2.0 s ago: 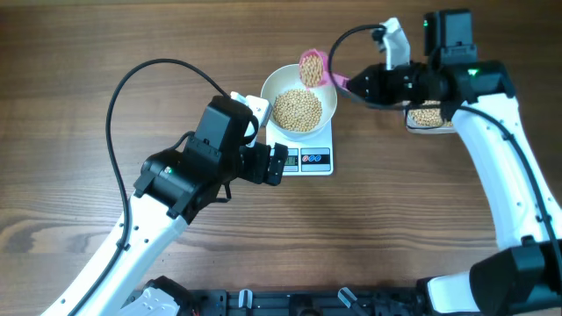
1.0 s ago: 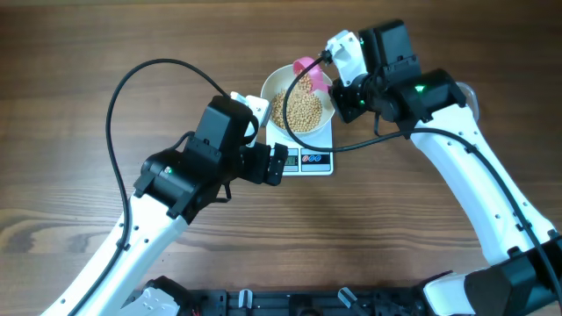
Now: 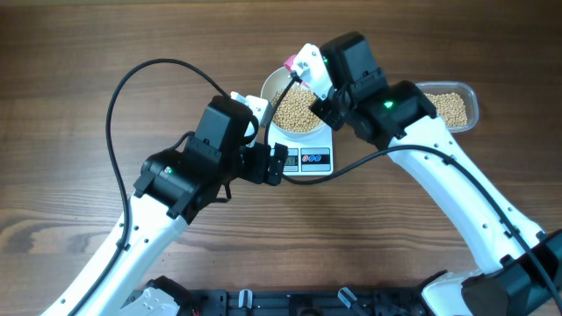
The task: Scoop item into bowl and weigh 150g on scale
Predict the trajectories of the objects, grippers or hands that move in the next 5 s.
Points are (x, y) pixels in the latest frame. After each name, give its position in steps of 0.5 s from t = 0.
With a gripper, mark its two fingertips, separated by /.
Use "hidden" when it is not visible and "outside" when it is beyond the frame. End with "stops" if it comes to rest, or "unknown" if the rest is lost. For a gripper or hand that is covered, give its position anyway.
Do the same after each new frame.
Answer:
pink measuring scoop: (304, 75) (308, 82) (344, 87) (400, 90) (456, 92) (471, 96) (466, 100) (455, 104) (442, 108) (436, 109) (435, 108)
robot's right gripper: (326, 87)/(326, 87) (326, 101)/(326, 100) (386, 79)/(387, 79) (470, 90)/(471, 90) (492, 105)/(493, 105) (482, 104)/(482, 104) (481, 108)/(482, 108) (471, 115)/(471, 115) (450, 118)/(450, 118) (440, 118)/(440, 118) (440, 117)/(440, 117)

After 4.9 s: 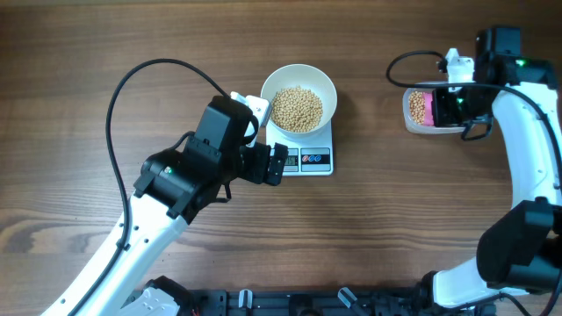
pink measuring scoop: (434, 109) (437, 106) (440, 107) (447, 105) (467, 96) (450, 88) (381, 92) (325, 95) (317, 93) (311, 87) (310, 89)
robot's right gripper: (437, 117)/(437, 117) (452, 115)/(452, 115) (453, 124)/(453, 124) (473, 121)/(473, 121) (498, 119)/(498, 119) (491, 109)/(491, 109) (416, 101)/(416, 101) (361, 105)/(361, 105) (343, 98)/(344, 98) (333, 99)/(333, 99) (330, 101)/(330, 100)

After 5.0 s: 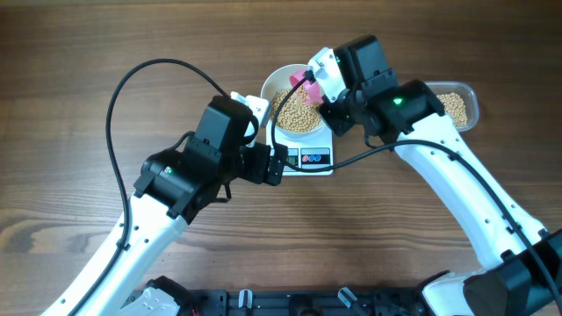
pink measuring scoop: (310, 89) (306, 89) (306, 87) (308, 81) (333, 65) (414, 32) (472, 34) (483, 25) (482, 34) (476, 65) (478, 84)
robot's right gripper: (330, 101)/(330, 100) (329, 100)/(329, 100) (325, 100)/(325, 99) (323, 101)/(323, 101) (356, 74)/(357, 74) (446, 61)/(447, 61) (496, 62)/(497, 62) (501, 53)/(502, 53) (500, 48)/(500, 48) (494, 99)/(495, 99) (499, 103)/(499, 103)

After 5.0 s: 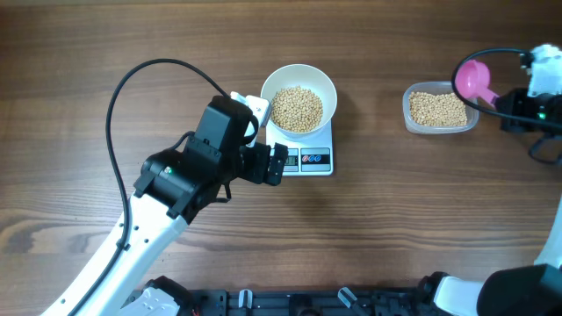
pink measuring scoop: (478, 84) (458, 100) (462, 103) (451, 104) (446, 103) (456, 103) (445, 106) (437, 109) (434, 109) (438, 105) (447, 105)
robot's right gripper: (499, 103)/(499, 103) (478, 111)/(479, 111) (480, 113)/(480, 113) (462, 111)/(463, 111) (465, 111)/(465, 111) (467, 114)/(468, 114) (452, 121)/(453, 121) (442, 123)/(443, 123) (437, 121)/(438, 121) (456, 120)/(456, 120) (469, 122)/(469, 122)

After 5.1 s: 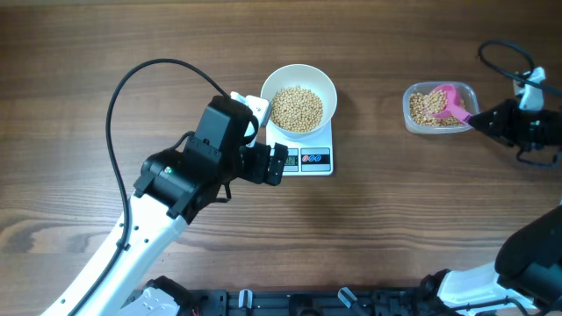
pink measuring scoop: (449, 104) (434, 92) (420, 79) (386, 74) (333, 79) (321, 82) (308, 84) (314, 86) (317, 83) (316, 80) (310, 83)
robot's right gripper: (473, 122)/(473, 122) (483, 123)/(483, 123) (473, 107)/(473, 108) (414, 91)/(414, 92) (360, 98)/(360, 98) (335, 100)/(335, 100) (330, 99)/(330, 98) (337, 102)/(337, 101) (339, 98)/(339, 98) stops

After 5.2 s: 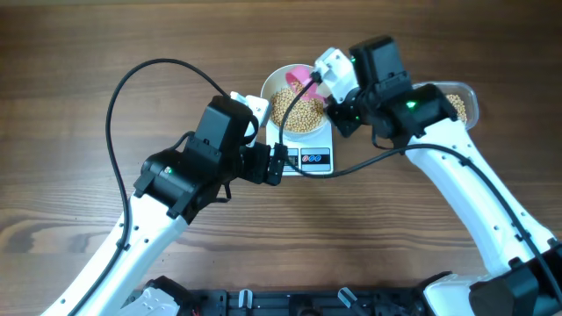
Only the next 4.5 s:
pink measuring scoop: (306, 85) (311, 83) (311, 76) (337, 58) (331, 56) (318, 67) (313, 72) (306, 74) (309, 75) (355, 68)
robot's right gripper: (331, 101)/(332, 100) (336, 98)/(337, 98) (335, 95)/(335, 95) (344, 88)/(344, 88) (372, 74)/(372, 74) (336, 95)/(337, 95) (338, 94)/(339, 94) (333, 95)/(333, 95) (333, 99)/(334, 99) (372, 89)/(372, 88)

